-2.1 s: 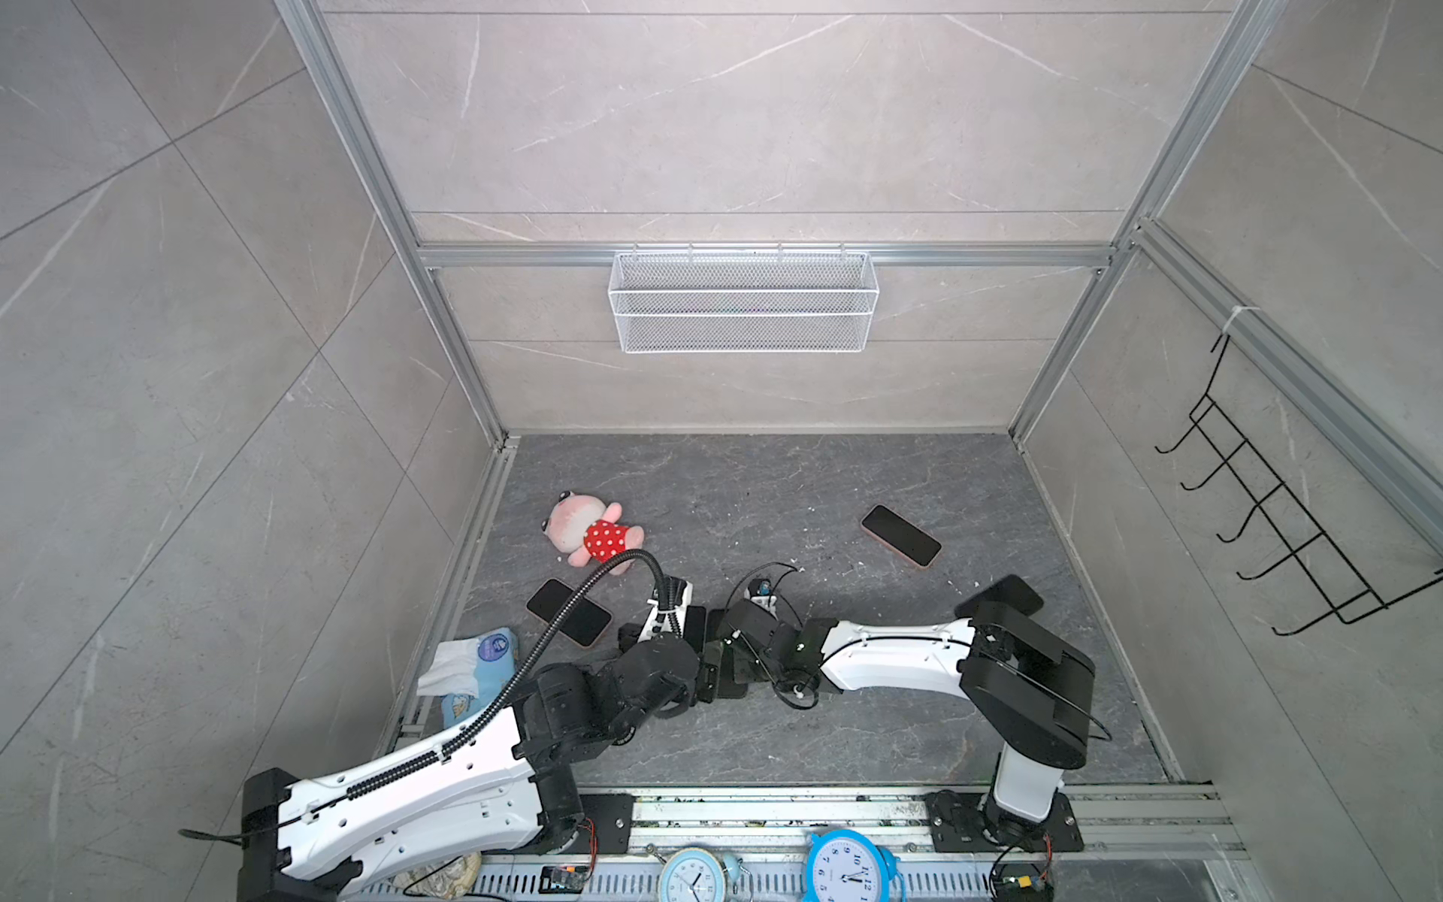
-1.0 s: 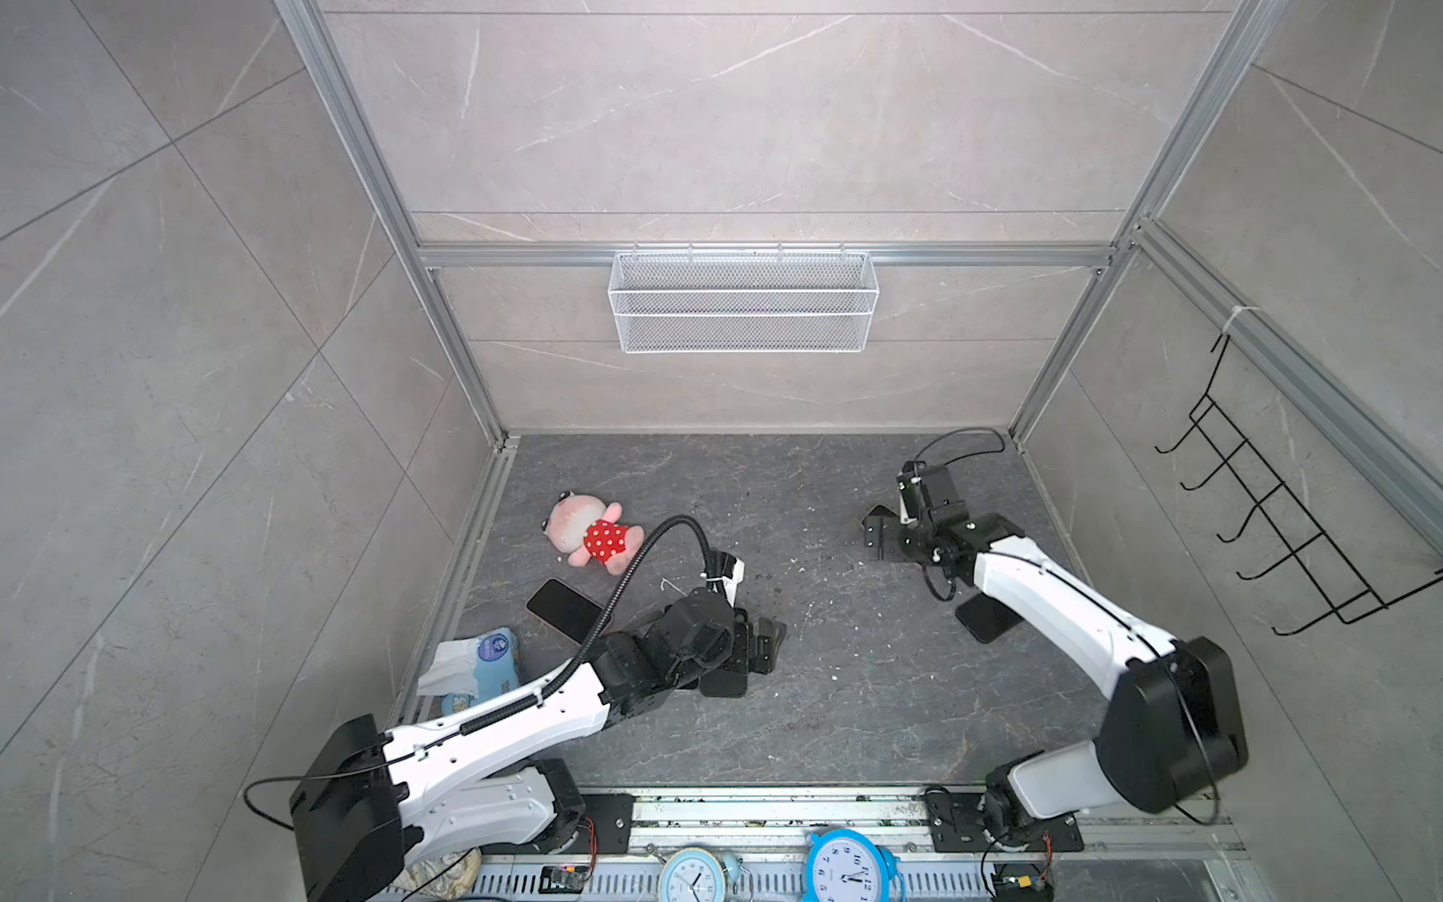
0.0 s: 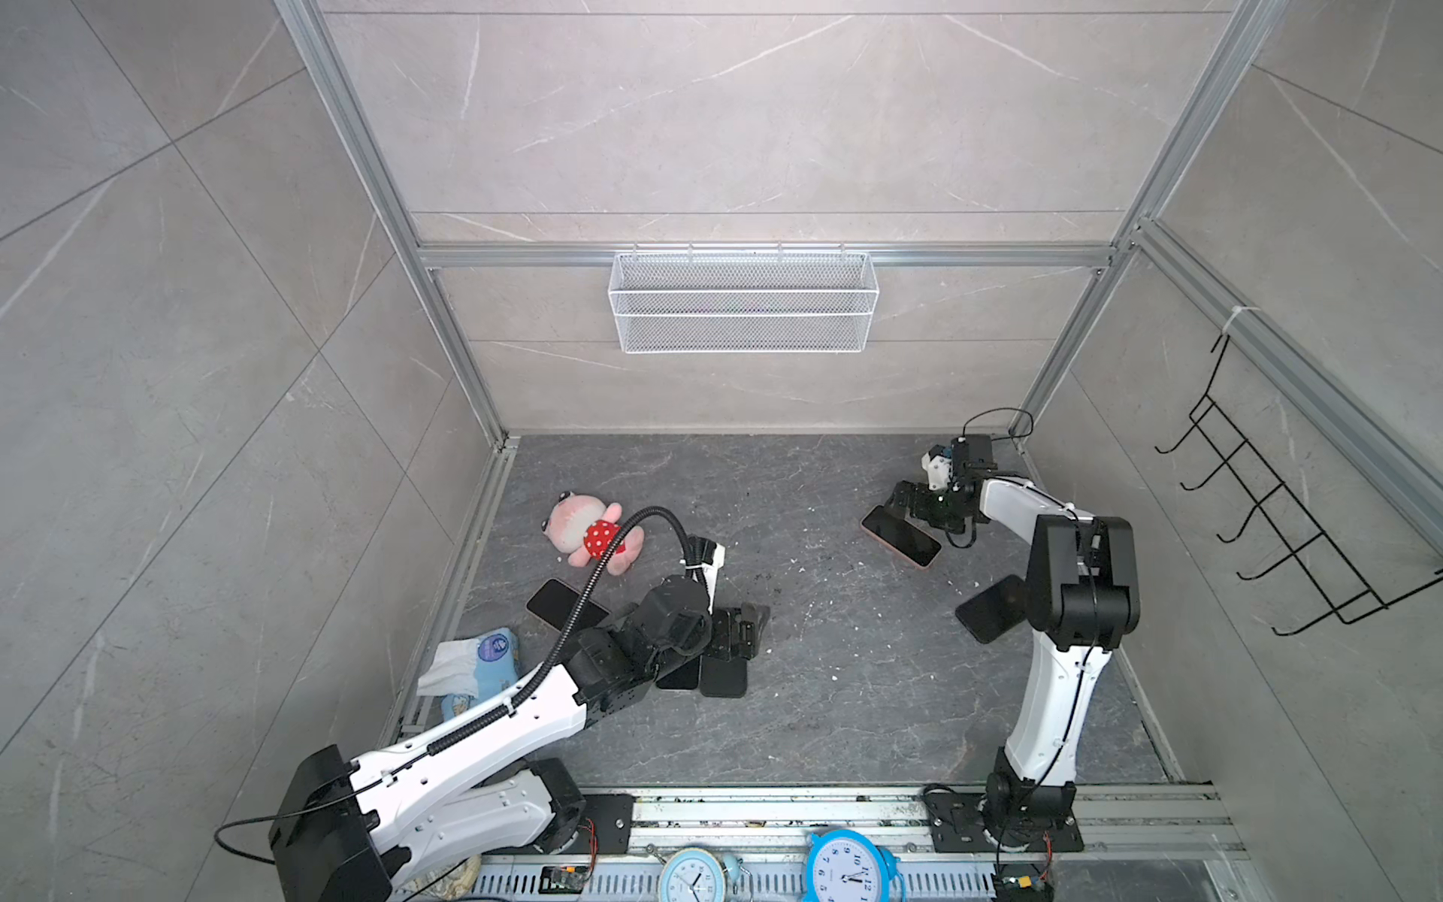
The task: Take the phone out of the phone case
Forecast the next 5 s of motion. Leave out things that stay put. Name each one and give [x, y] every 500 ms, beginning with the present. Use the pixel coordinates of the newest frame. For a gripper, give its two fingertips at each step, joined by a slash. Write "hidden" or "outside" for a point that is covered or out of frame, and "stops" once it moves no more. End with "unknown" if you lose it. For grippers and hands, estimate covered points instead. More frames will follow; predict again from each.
robot's left gripper: [711, 601]/[767, 612] [704, 599]/[760, 611] [699, 608]/[754, 619] [697, 611]/[751, 621] [699, 613]/[753, 622] [716, 613]/[769, 621] [737, 602]/[784, 601] [758, 598]/[801, 594] stops
robot's right gripper: [886, 508]/[927, 519] [889, 525]/[930, 536] [875, 548]/[920, 555] [877, 562]/[923, 561] [875, 552]/[917, 548] [877, 550]/[913, 545] [884, 573]/[898, 572] [874, 572]/[921, 569] [870, 559]/[919, 551] stops

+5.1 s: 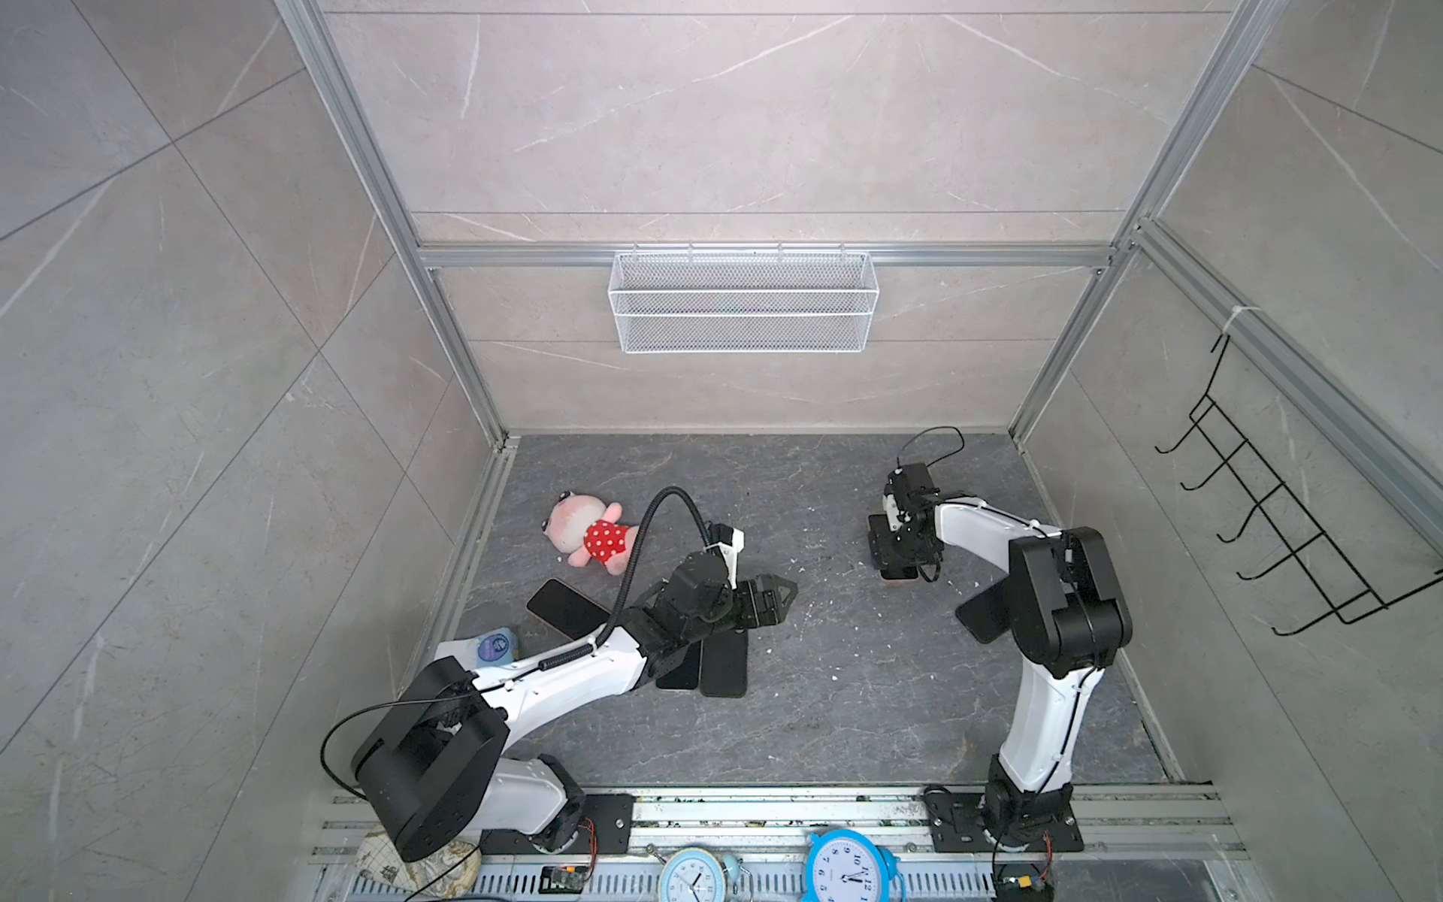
black smartphone: [893, 546] [879, 564] [836, 583] [813, 598] [799, 595] [763, 564] [748, 541] [742, 532] stops
pink phone case: [893, 548] [879, 564] [836, 583] [813, 598] [799, 595] [763, 564] [748, 541] [742, 532] stops
robot's left gripper: [753, 594]/[796, 589] [763, 597]/[804, 590] [779, 587]/[813, 571] [787, 578]/[801, 567] [789, 579]/[792, 577] [736, 530]/[739, 528] [715, 516]/[716, 515] stops
robot's right gripper: [875, 561]/[911, 557] [863, 577]/[898, 575] [823, 595]/[855, 590] [799, 620]/[829, 609] [795, 624]/[824, 612] [809, 581]/[830, 581] [769, 600]/[777, 597] [759, 600]/[765, 598] [756, 586]/[760, 585] stops

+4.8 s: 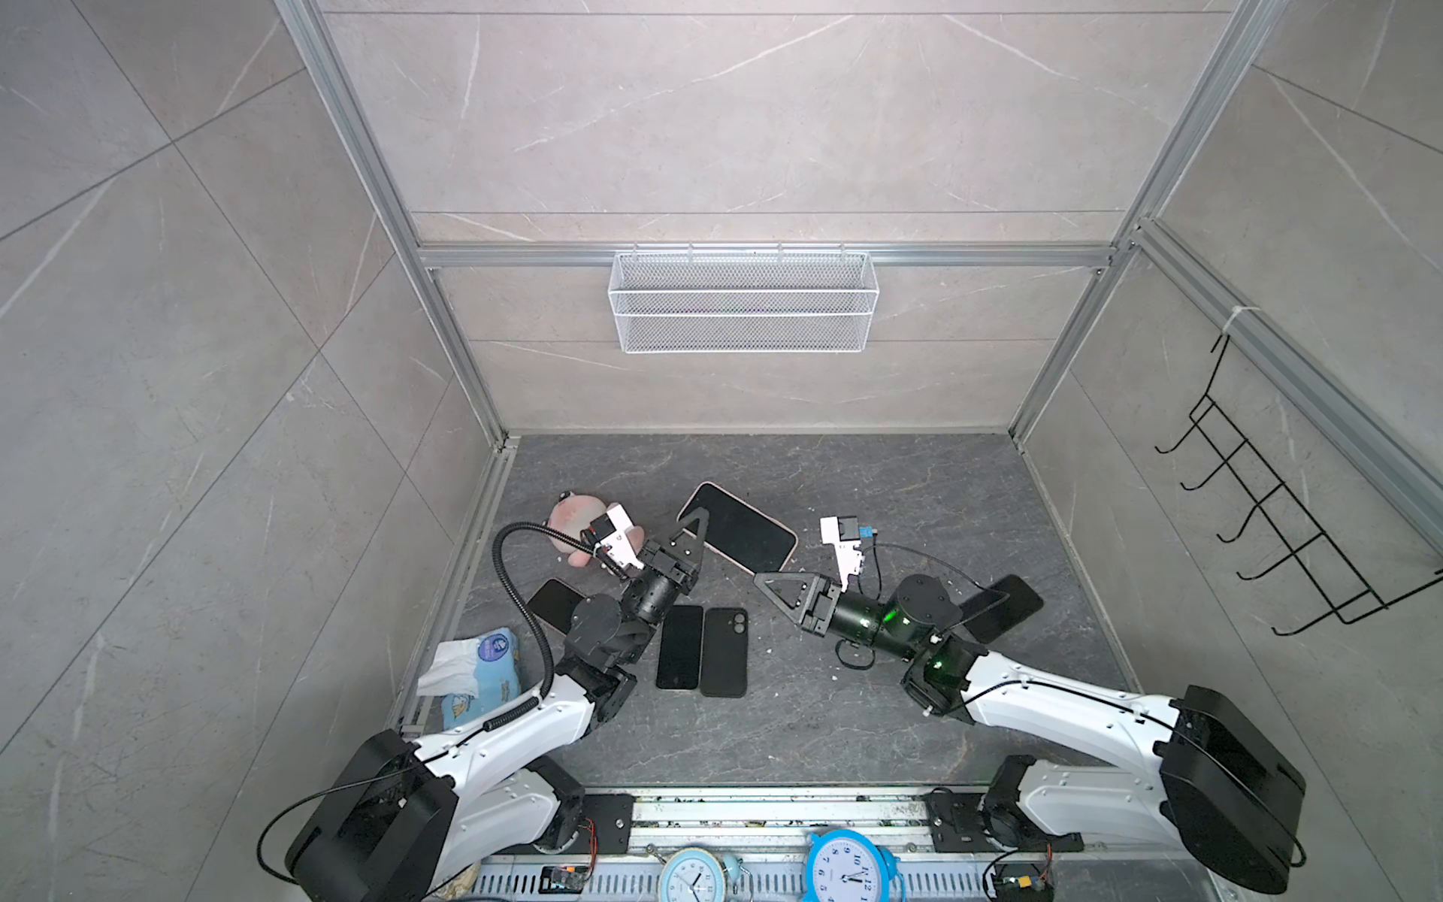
black smartphone: [737, 530] [744, 524] [749, 516] [752, 515] [750, 516] [736, 507] [735, 524] [738, 547] [742, 562] stops
pink phone case: [737, 530] [744, 524] [749, 516] [752, 515] [750, 516] [736, 507] [735, 524] [738, 547] [742, 562] stops
robot's left gripper: [707, 513]/[706, 512] [713, 509]/[713, 506] [719, 501]/[719, 498] [723, 497]/[723, 494] [719, 494]/[719, 491] [715, 454]/[717, 452] [731, 508]/[732, 510] [739, 523]/[740, 526] [747, 525]/[748, 528] stops
robot's right gripper: [755, 579]/[755, 578] [759, 574]/[761, 571] [763, 567]/[767, 562] [766, 565]/[771, 559] [770, 596]/[788, 578] [786, 611]/[811, 578] [772, 631]/[782, 602] [761, 634]/[766, 608] [755, 634]/[758, 612] [754, 631]/[755, 619] [754, 634]/[755, 625]

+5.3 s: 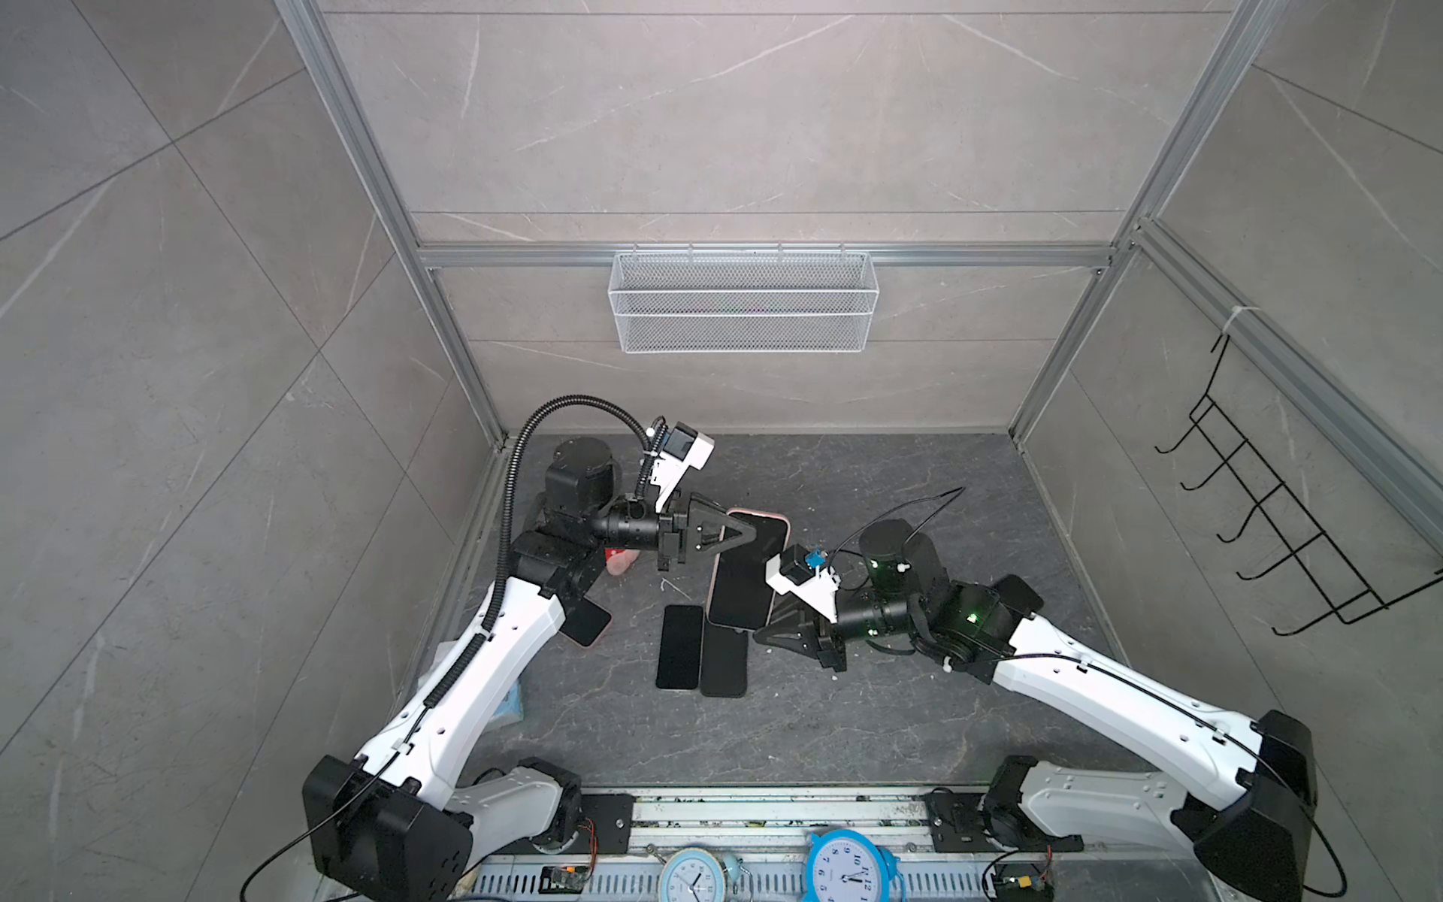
black smartphone: [746, 571] [759, 571] [766, 556] [767, 538] [767, 528] [769, 527] [771, 525] [779, 537] [781, 551] [790, 563] [794, 569]
pink phone case: [746, 568] [759, 570] [766, 556] [767, 538] [767, 528] [769, 527] [771, 525] [779, 537] [781, 553] [790, 571] [794, 578]
robot's left gripper: [756, 531]/[756, 534] [777, 531]/[778, 531] [771, 514]/[772, 514] [757, 494]/[758, 492] [755, 486]/[755, 484] [757, 485]/[757, 483] [760, 486]/[760, 485] [770, 498]/[770, 497] [764, 529]/[776, 516] [750, 561]/[779, 558] [787, 586]/[818, 619]
robot's right gripper: [754, 638]/[755, 630] [755, 643]/[755, 636] [785, 625]/[796, 597] [791, 601]/[803, 587] [787, 597]/[798, 586] [784, 591]/[795, 582] [794, 577]/[801, 573] [795, 572]/[796, 572] [796, 584]/[797, 584] [803, 590]/[805, 592] [807, 595]/[809, 597]

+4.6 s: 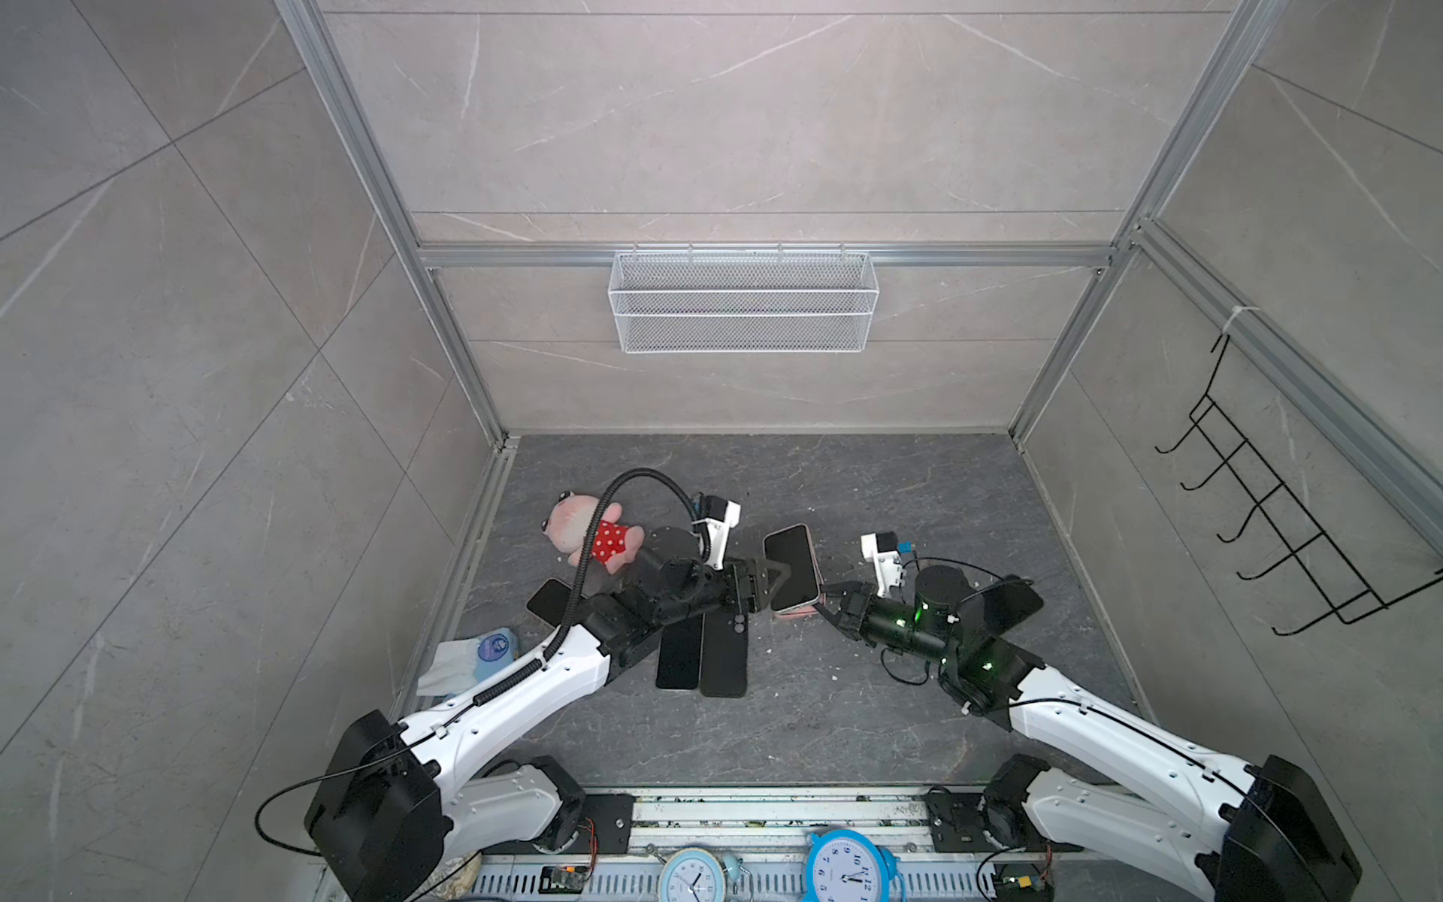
black smartphone: [791, 566] [794, 570] [794, 575] [793, 585] [789, 596] [785, 612] [786, 625] [788, 638] [786, 653] stops
pink phone case: [791, 575] [795, 579] [798, 582] [800, 590] [803, 598] [810, 610] [821, 620] [834, 629] [842, 637] [839, 644] [832, 652]
robot's left gripper: [758, 568]/[790, 572] [791, 586]/[820, 621] [786, 591]/[810, 621] [787, 590]/[806, 615] [795, 598]/[804, 611] [802, 609]/[805, 614] [795, 606]/[798, 611] [787, 617]/[789, 622] [783, 656]/[784, 661] [793, 666]/[793, 671] [785, 683]/[786, 700]
robot's right gripper: [804, 593]/[806, 594] [806, 596]/[808, 598] [806, 599]/[808, 601] [807, 604]/[809, 606] [809, 608]/[811, 610] [811, 614]/[813, 616] [819, 645]/[821, 648] [840, 649]/[843, 652] [853, 663]/[856, 666] stops

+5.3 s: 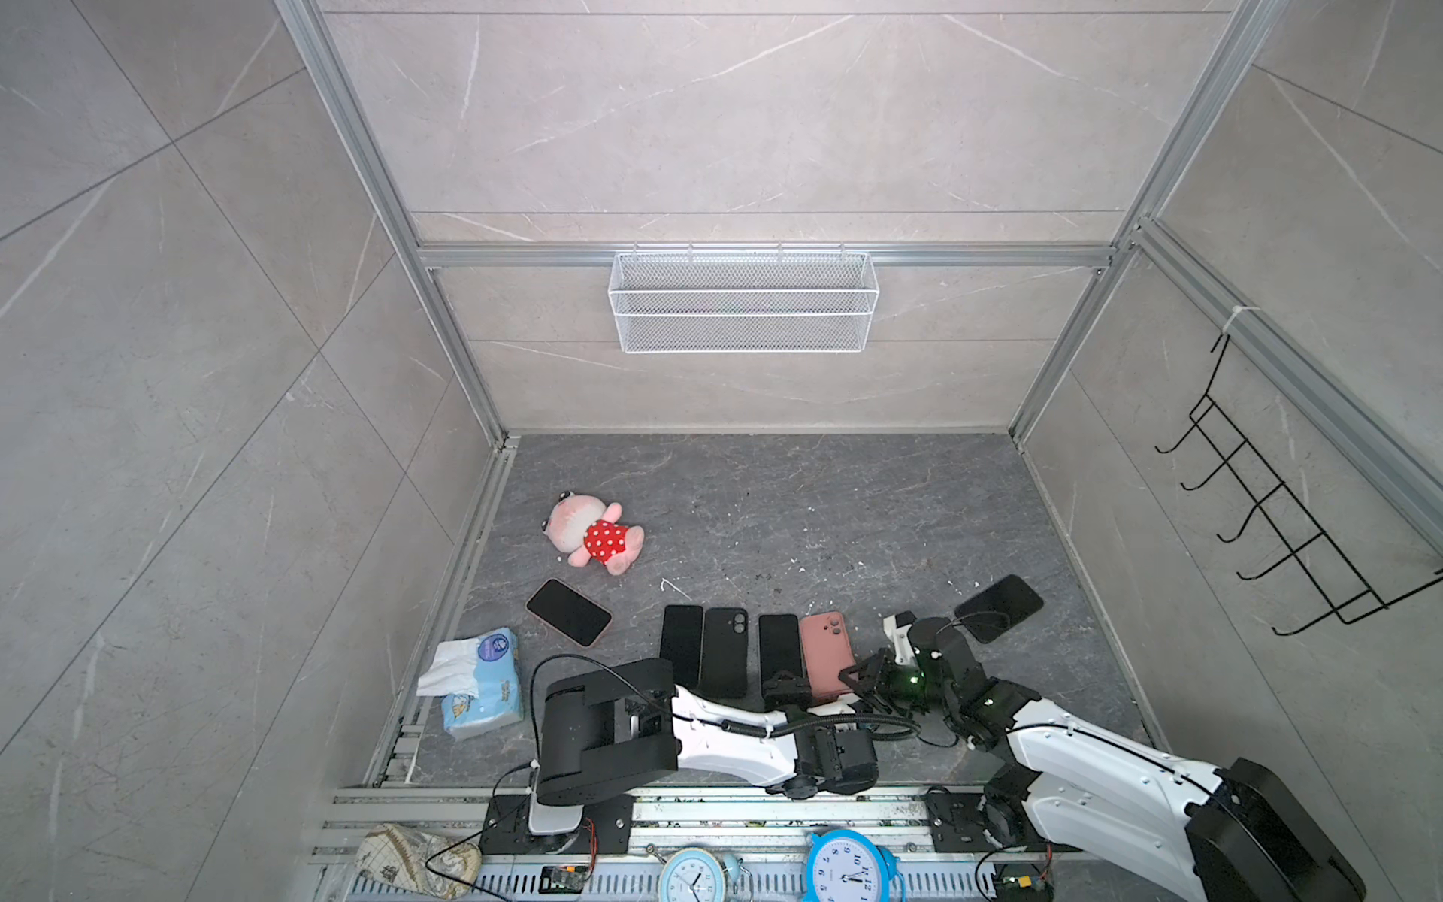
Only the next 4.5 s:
robot's left gripper: [782, 673]/[785, 707] [751, 652]/[773, 696] [715, 628]/[756, 664] [712, 620]/[757, 653] [719, 620]/[765, 651] [719, 620]/[766, 650] [716, 618]/[765, 647] [721, 609]/[775, 634] [717, 599]/[771, 618] [717, 599]/[770, 616]
robot's right gripper: [840, 677]/[843, 680] [838, 680]/[841, 683] [832, 688]/[835, 690] [821, 687]/[825, 690] [820, 680]/[823, 682] [803, 672]/[830, 683] [842, 647]/[896, 661] [949, 583]/[1008, 615] stops

